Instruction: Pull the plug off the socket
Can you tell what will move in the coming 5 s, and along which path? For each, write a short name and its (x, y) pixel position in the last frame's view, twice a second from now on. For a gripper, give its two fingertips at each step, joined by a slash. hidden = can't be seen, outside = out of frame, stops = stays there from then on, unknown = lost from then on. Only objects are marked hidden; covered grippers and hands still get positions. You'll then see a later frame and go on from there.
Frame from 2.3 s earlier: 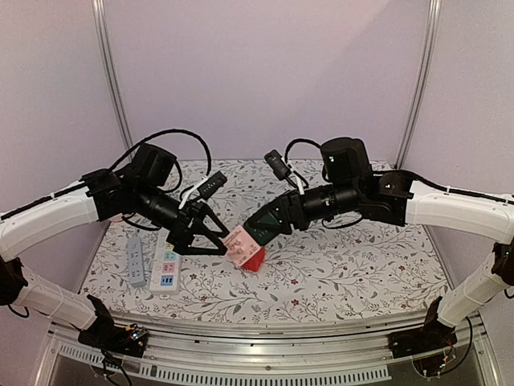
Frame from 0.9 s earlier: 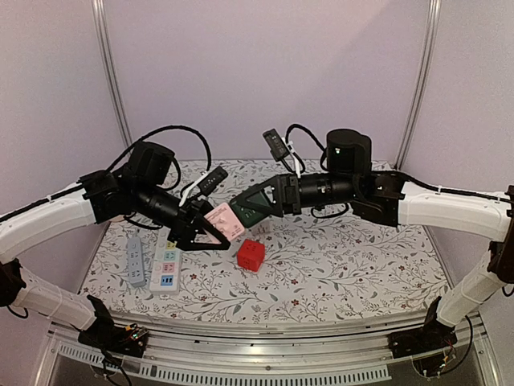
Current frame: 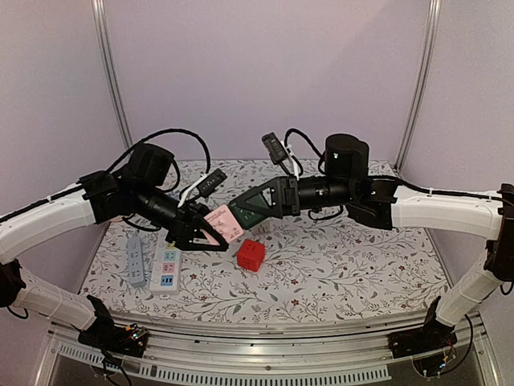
pink cube socket: (222, 224) (225, 226) (226, 228) (227, 232) (230, 231) (230, 234) (229, 230) (226, 228) (223, 227) stops
dark green cube socket: (249, 210) (252, 211) (252, 213) (255, 217) (257, 215) (260, 219) (259, 216) (257, 214) (253, 213) (252, 211) (256, 209)
robot's right gripper: (238, 203)/(241, 200) (242, 204)/(245, 201) (243, 206)/(246, 203) (244, 213)/(247, 208) (247, 208)/(250, 206) (251, 214)/(253, 210) (249, 209)/(253, 206) (247, 205)/(251, 204) (242, 209)/(247, 204) (240, 205)/(247, 201) (244, 201)/(250, 198)

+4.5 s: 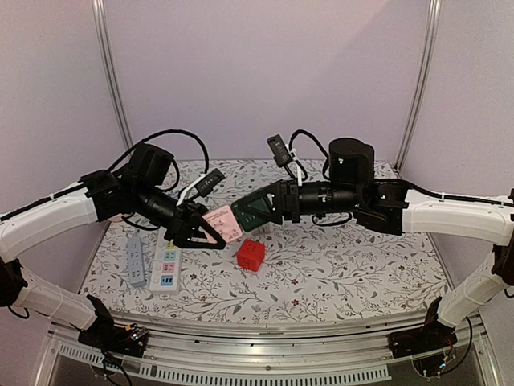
pink cube socket: (222, 225) (222, 223) (221, 219) (197, 196) (182, 189) (183, 192) (188, 194) (197, 201) (217, 221) (233, 224) (247, 228)
dark green cube socket: (251, 211) (255, 210) (264, 221) (281, 220) (281, 235) stops
robot's left gripper: (227, 236)/(224, 244) (228, 233)/(225, 241) (226, 231)/(224, 239) (201, 204)/(206, 210) (180, 200)/(190, 204) (181, 204)/(192, 207) (184, 206)/(194, 209) (189, 210)/(201, 212) (213, 237)/(228, 237) (225, 238)/(242, 237) (239, 239)/(256, 238)
robot's right gripper: (240, 206)/(246, 201) (243, 200)/(250, 198) (253, 226)/(257, 220) (270, 214)/(283, 211) (270, 234)/(285, 234) (266, 230)/(283, 233) (268, 226)/(292, 228) (289, 204)/(316, 204) (321, 215)/(350, 211) (329, 205)/(357, 203) (329, 208)/(357, 204)

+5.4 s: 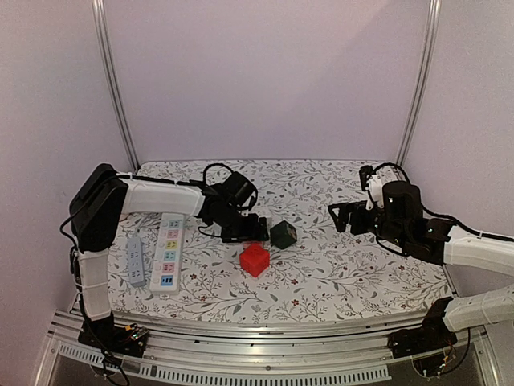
pink cube socket: (253, 233) (255, 234) (255, 234) (255, 234) (255, 234) (255, 234) (255, 234) (259, 234) (285, 234) (305, 234) (316, 235)
dark green cube socket: (284, 235) (299, 236) (299, 236) (299, 236) (299, 236) (299, 236) (299, 236) (301, 237) (316, 237) (331, 238) (341, 238)
red cube socket: (255, 260) (255, 260) (255, 260) (255, 260) (255, 260) (255, 260) (255, 260) (259, 260) (286, 259) (306, 259) (314, 260)
white cube socket: (261, 218) (261, 218) (261, 218) (261, 218) (261, 218) (261, 218) (261, 218) (264, 218) (286, 216) (302, 215) (311, 214)
white power strip with colourful outlets: (169, 252) (169, 252) (169, 252) (169, 252) (169, 252) (169, 252) (176, 253) (204, 259) (251, 257) (279, 258) (287, 261)
grey-blue power strip: (136, 261) (136, 261) (136, 261) (136, 261) (136, 261) (136, 261) (136, 262) (142, 264) (177, 254) (200, 249) (209, 247)
beige cube socket: hidden hidden hidden hidden hidden (147, 195) (151, 196) (171, 199) (214, 199) (243, 199) hidden
round grey-blue plug: hidden hidden hidden hidden (138, 191) (138, 191) (142, 192) (164, 195) (209, 194) (239, 192) hidden
round pink socket with small adapters: (116, 210) (116, 210) hidden hidden hidden (116, 210) (118, 209) (138, 202) (178, 197) (206, 193) (218, 191)
robot's left gripper: (243, 240)/(268, 239) (234, 230)/(264, 229) (187, 215)/(218, 210) (148, 240)/(178, 235) (152, 250)/(181, 245) (158, 254)/(182, 250) (165, 256)/(189, 251) (192, 264)/(218, 259) (239, 260)/(265, 254) (274, 260)/(300, 254) (256, 235)/(290, 233)
robot's right gripper: (329, 208)/(358, 204) (330, 209)/(358, 205) (328, 213)/(357, 208) (327, 217)/(356, 211) (326, 218)/(355, 211) (327, 218)/(356, 212) (326, 219)/(355, 212) (326, 219)/(355, 213) (326, 219)/(356, 212) (328, 217)/(357, 210) (328, 215)/(358, 208)

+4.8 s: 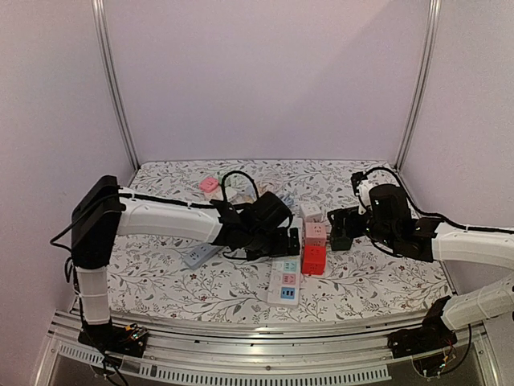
white power strip with colourful outlets: (287, 261) (287, 261) (287, 261) (287, 261) (287, 261) (287, 261) (288, 264) (297, 297) (299, 301) stops
grey-blue power strip: (209, 247) (209, 247) (209, 247) (209, 247) (209, 247) (209, 247) (205, 252) (186, 269) (183, 272) stops
beige cube socket: (255, 198) (255, 198) (255, 198) (255, 198) hidden (255, 198) (253, 205) (243, 230) (243, 234) hidden hidden
round grey-blue plug: (251, 191) (251, 191) (251, 191) (251, 191) hidden hidden hidden (239, 223) (238, 225) hidden hidden
robot's left gripper: (266, 251)/(299, 247) (203, 202)/(237, 204) (140, 211)/(171, 214) (139, 207)/(169, 210) (137, 208)/(168, 211) (135, 209)/(165, 212) (135, 209)/(165, 213) (136, 213)/(167, 217) (137, 210)/(167, 213) (143, 169)/(173, 168) (148, 182)/(177, 182)
robot's right gripper: (328, 215)/(358, 208) (325, 216)/(354, 210) (283, 220)/(314, 208) (260, 215)/(291, 202) (249, 218)/(275, 200) (259, 215)/(269, 207) (256, 226)/(258, 224) (256, 256)/(258, 254) (247, 259)/(269, 241) (229, 232)/(251, 219) (233, 248)/(250, 238)

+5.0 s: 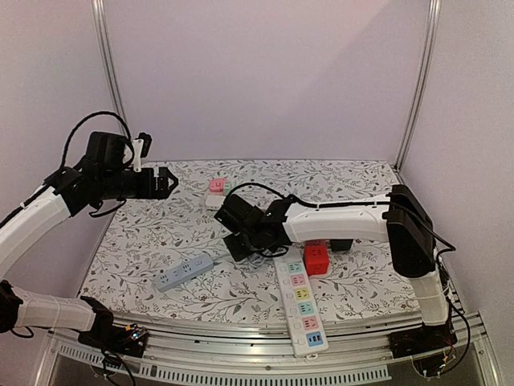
white power strip with colourful outlets: (300, 301) (299, 302) (297, 302) (305, 305) (312, 308) (319, 307) (324, 307) (326, 307) (324, 306) (321, 306) (316, 307)
grey-blue power strip: (183, 273) (182, 273) (180, 276) (176, 281) (171, 285) (180, 286) (185, 287) stops
beige cube socket: hidden hidden hidden hidden (230, 244) (239, 234) (247, 230) (250, 228) (249, 224) (249, 221) (248, 220)
round grey-blue plug: hidden hidden hidden hidden (230, 233) (242, 222) (250, 217) (252, 213) (252, 209) stops
round pink socket with small adapters: (218, 195) (218, 195) (218, 195) (216, 201) (215, 207) (223, 211) (229, 214) (232, 216) stops
robot's left gripper: (148, 182)/(177, 182) (150, 183)/(178, 183) (151, 184)/(179, 184) (153, 184)/(181, 184) (180, 189)/(202, 192) (203, 232)/(220, 223) (228, 239)/(240, 226) (238, 237)/(247, 224) (241, 234)/(248, 221) (245, 232)/(251, 218) (246, 231)/(251, 219)
robot's right gripper: (233, 248)/(250, 238) (233, 244)/(245, 237) (237, 238)/(238, 238) (230, 246)/(231, 245) (233, 253)/(234, 252) (245, 241)/(246, 241) (253, 241)/(254, 241) (253, 234)/(253, 233) (251, 229)/(252, 229) stops

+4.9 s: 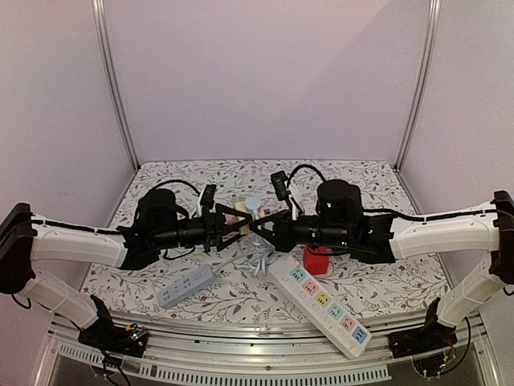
white power strip with colourful outlets: (319, 306) (300, 313) (290, 317) (285, 317) (279, 316) (274, 314) (272, 314) (271, 314) (271, 314) (269, 313) (267, 310)
grey-blue power strip: (186, 286) (173, 291) (166, 293) (164, 294) (162, 294) stops
beige cube socket: (249, 219) (238, 225) (234, 229) (235, 230) (232, 228) (229, 227) stops
round grey-blue plug: (253, 203) (248, 219) (247, 228) (249, 231) (246, 229) (242, 227) (242, 227) (242, 227) (245, 227) stops
round pink socket with small adapters: (236, 215) (233, 211) (231, 208) stops
robot's left gripper: (246, 230)/(251, 218) (233, 229)/(246, 222) (225, 239)/(242, 239) (223, 235)/(239, 239) (219, 232)/(235, 236) (219, 232)/(235, 236) (217, 232)/(233, 237) (217, 231)/(232, 237) (220, 231)/(235, 237) (220, 228)/(236, 235) (220, 226)/(236, 234)
robot's right gripper: (250, 227)/(250, 227) (247, 224)/(258, 219) (247, 218)/(266, 216) (246, 213)/(264, 218) (237, 224)/(250, 230) (235, 226)/(246, 232) (234, 228)/(243, 232) (234, 228)/(243, 231) (240, 228)/(248, 232) stops

